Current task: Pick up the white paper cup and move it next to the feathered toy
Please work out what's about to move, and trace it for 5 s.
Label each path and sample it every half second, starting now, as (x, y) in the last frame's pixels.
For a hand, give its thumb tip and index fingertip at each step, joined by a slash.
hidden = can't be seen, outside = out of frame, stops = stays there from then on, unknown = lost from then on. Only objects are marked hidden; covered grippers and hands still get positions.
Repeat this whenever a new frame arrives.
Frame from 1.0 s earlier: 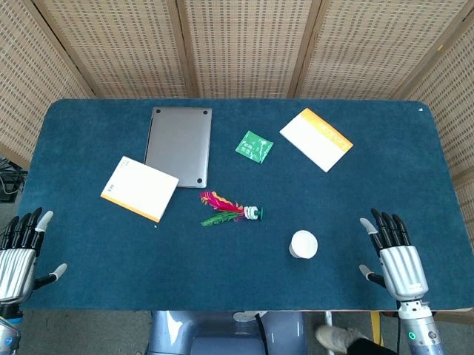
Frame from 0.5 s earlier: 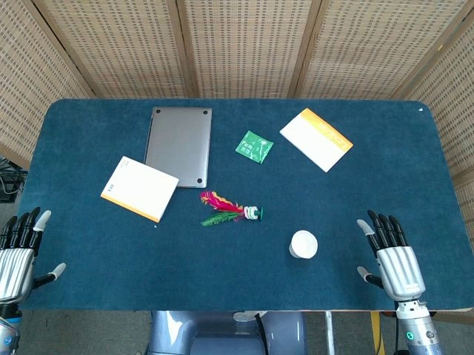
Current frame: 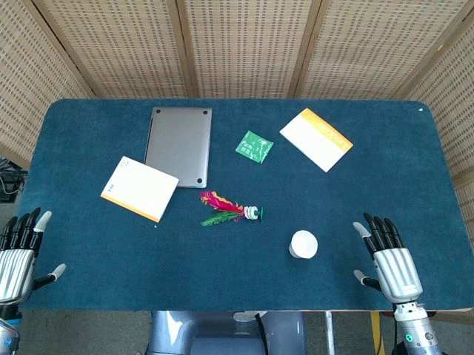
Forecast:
white paper cup: (303, 245) (303, 245) (303, 245) (303, 245) (303, 245) (299, 248) (287, 230) (281, 225) (284, 226) (290, 222) (292, 221)
right robot hand: (355, 272)/(355, 224) (336, 272)/(330, 224) (317, 268)/(307, 222) (307, 263)/(298, 223) (304, 260)/(296, 226) (302, 261)/(295, 230) (288, 241)/(287, 214) (282, 235)/(285, 210) (287, 236)/(290, 212) (294, 239)/(296, 203) (287, 237)/(284, 203)

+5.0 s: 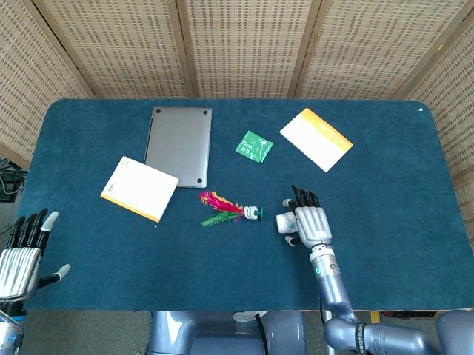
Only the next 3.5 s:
white paper cup: (292, 221) (292, 222) (292, 223) (289, 224) (276, 226) (276, 223) (284, 223) (290, 224)
right robot hand: (287, 237)/(284, 203) (285, 237)/(282, 209) (285, 237)/(280, 212) (282, 236)/(278, 212) (268, 237)/(271, 214) (269, 232)/(274, 211) (280, 231)/(288, 208) (294, 234)/(301, 203)

